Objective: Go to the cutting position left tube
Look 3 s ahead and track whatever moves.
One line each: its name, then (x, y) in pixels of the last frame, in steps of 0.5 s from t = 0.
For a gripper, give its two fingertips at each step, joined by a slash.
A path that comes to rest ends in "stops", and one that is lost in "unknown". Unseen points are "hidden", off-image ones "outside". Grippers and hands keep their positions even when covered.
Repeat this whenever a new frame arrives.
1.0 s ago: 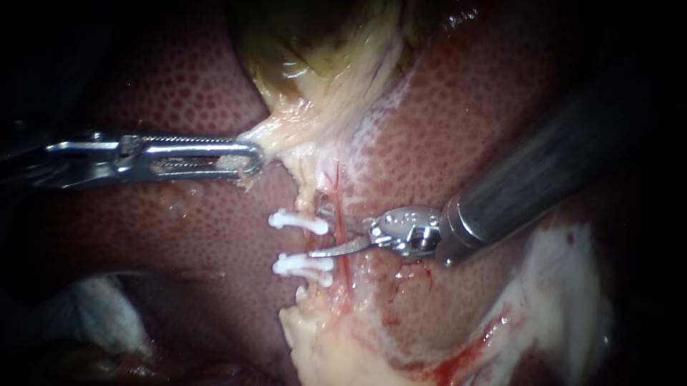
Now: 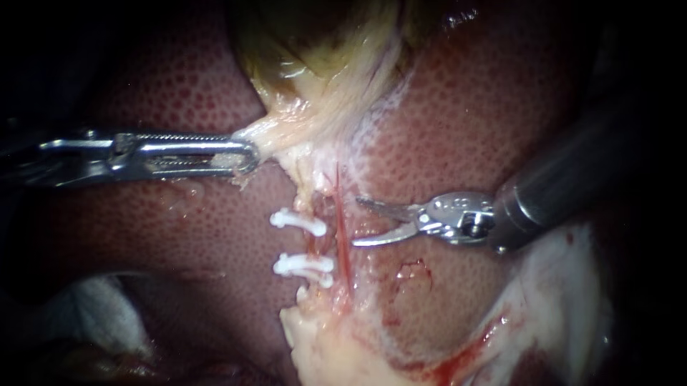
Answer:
right gripper: (352, 242)/(356, 198) (343, 259)/(346, 213) (304, 274)/(317, 232) (284, 282)/(291, 238) (270, 282)/(274, 238) (260, 277)/(264, 233) (250, 271)/(254, 229)

